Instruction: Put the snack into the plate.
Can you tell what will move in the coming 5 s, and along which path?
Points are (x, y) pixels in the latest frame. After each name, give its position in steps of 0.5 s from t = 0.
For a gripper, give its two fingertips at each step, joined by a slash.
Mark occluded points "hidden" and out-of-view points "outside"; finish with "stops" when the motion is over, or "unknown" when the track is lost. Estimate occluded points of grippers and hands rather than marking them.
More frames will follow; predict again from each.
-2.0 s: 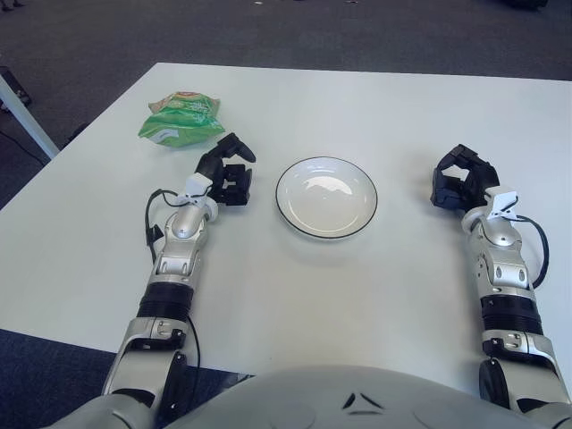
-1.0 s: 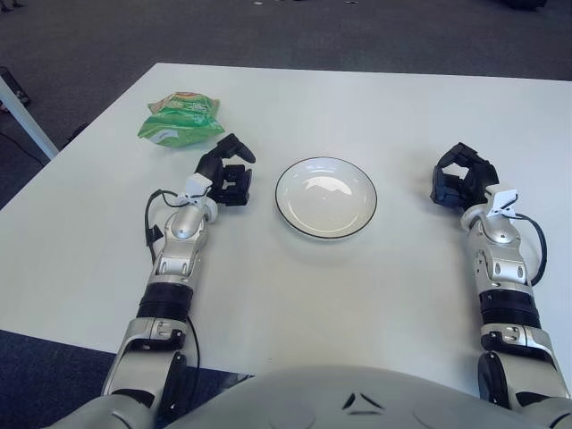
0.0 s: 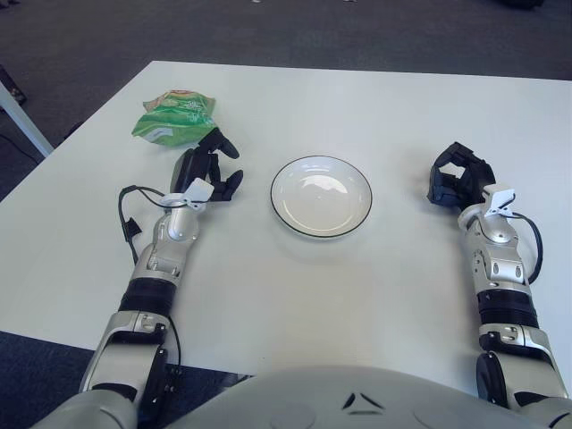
left gripper: (241, 171)/(238, 157) (227, 164)/(217, 143) (215, 151)/(197, 125) (195, 133)/(176, 84) (196, 129)/(172, 66) (202, 140)/(180, 78) (209, 155)/(193, 98) (212, 160)/(193, 111) (207, 156)/(185, 112) (201, 152)/(183, 109) (198, 147)/(189, 108)
right gripper: (433, 167)/(435, 165) (433, 167)/(435, 165) (433, 166)/(435, 164) (430, 165)/(432, 164) (428, 165)/(431, 163) (428, 166)/(431, 164) (428, 168)/(431, 166) (427, 171)/(430, 168) (426, 174)/(428, 171) stops

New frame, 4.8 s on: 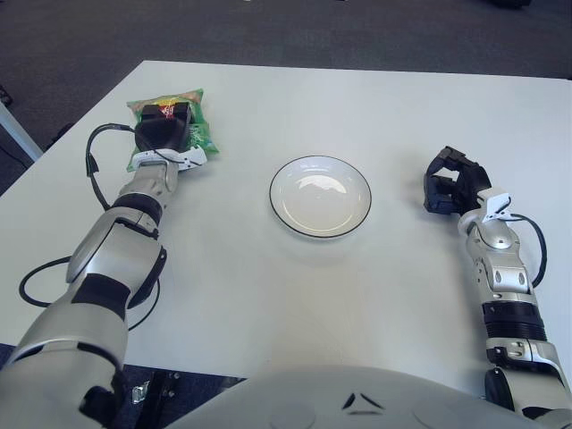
green chip bag: (172, 128) (176, 127) (194, 118) (216, 129) (223, 132) stops
left gripper: (198, 148)/(186, 109) (200, 144)/(194, 107) (205, 129)/(210, 98) (216, 97)/(216, 68) (222, 97)/(223, 70) (230, 102)/(231, 75) (232, 101)/(234, 75) (229, 107)/(230, 85) (238, 104)/(230, 82) (252, 94)/(231, 54) (258, 114)/(242, 68)
right gripper: (426, 176)/(427, 173) (426, 176)/(426, 173) (423, 175)/(423, 173) (420, 175)/(422, 173) (419, 176)/(421, 173) (418, 175)/(420, 173) stops

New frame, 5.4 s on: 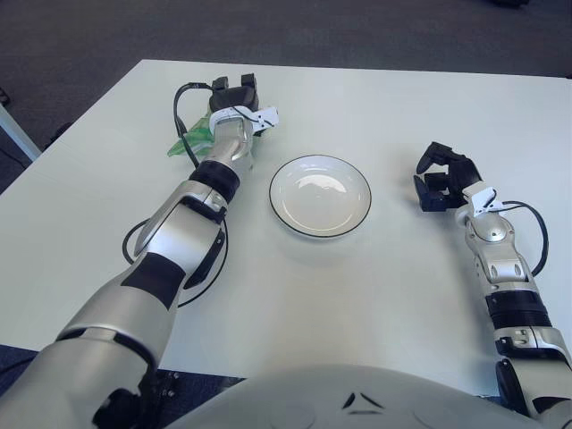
green chip bag: (224, 133) (223, 135) (217, 139) (203, 139) (197, 139) (197, 139) (197, 139) (197, 140) (203, 139) stops
left gripper: (264, 131)/(251, 79) (259, 141)/(241, 97) (255, 145)/(236, 105) (243, 147)/(221, 102) (238, 147)/(214, 102) (237, 148)/(219, 105) (235, 148)/(226, 109) (233, 149)/(232, 112) (237, 136)/(241, 105) (248, 110)/(251, 87) (257, 92)/(259, 70)

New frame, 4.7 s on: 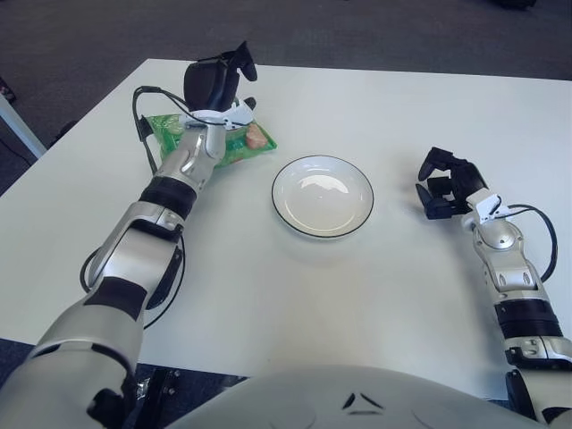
green chip bag: (206, 139) (206, 139) (206, 139) (206, 139) (206, 139) (206, 139) (208, 139) (212, 140) (218, 142) (224, 147) (225, 148)
left gripper: (253, 100)/(255, 80) (259, 87)/(262, 64) (249, 96)/(253, 75) (244, 109)/(231, 78) (237, 114)/(212, 68) (234, 132)/(210, 86) (235, 139)/(213, 96) (242, 134)/(218, 105) (244, 131)/(228, 110) (243, 136)/(235, 119) (246, 142)/(239, 120)

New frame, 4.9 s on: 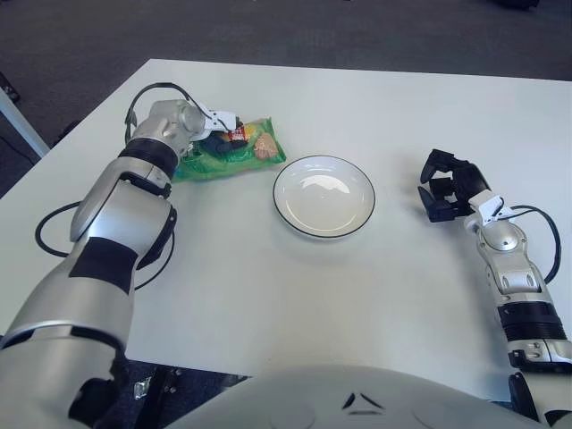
green chip bag: (226, 149) (222, 143) (219, 141) (220, 139) (229, 131) (238, 122) (240, 127) (230, 148) stops
left gripper: (247, 142)/(240, 122) (244, 140)/(235, 111) (239, 138)/(229, 107) (238, 136)/(230, 105) (240, 114)/(232, 91) (243, 93)/(235, 77) (246, 76)/(238, 63) (250, 69)/(243, 52) (256, 69)/(250, 52) (257, 91)/(255, 72) (257, 112)/(246, 83)

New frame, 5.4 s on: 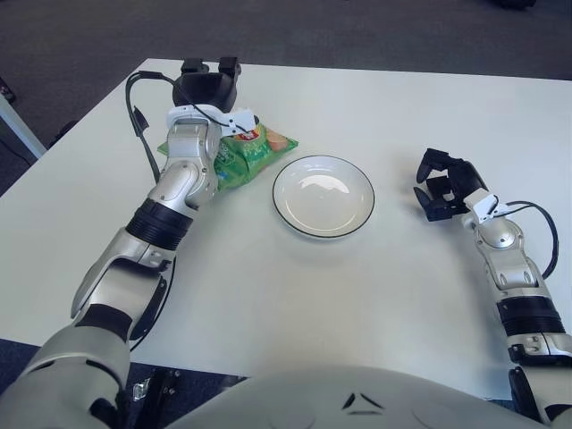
left gripper: (257, 119)/(236, 72) (248, 134)/(223, 82) (252, 154)/(226, 102) (256, 160)/(229, 115) (258, 166)/(235, 124) (257, 163)/(240, 128) (258, 160)/(243, 125) (254, 157)/(242, 118) (249, 143)/(240, 114) (244, 151)/(239, 113) (240, 156)/(238, 113)

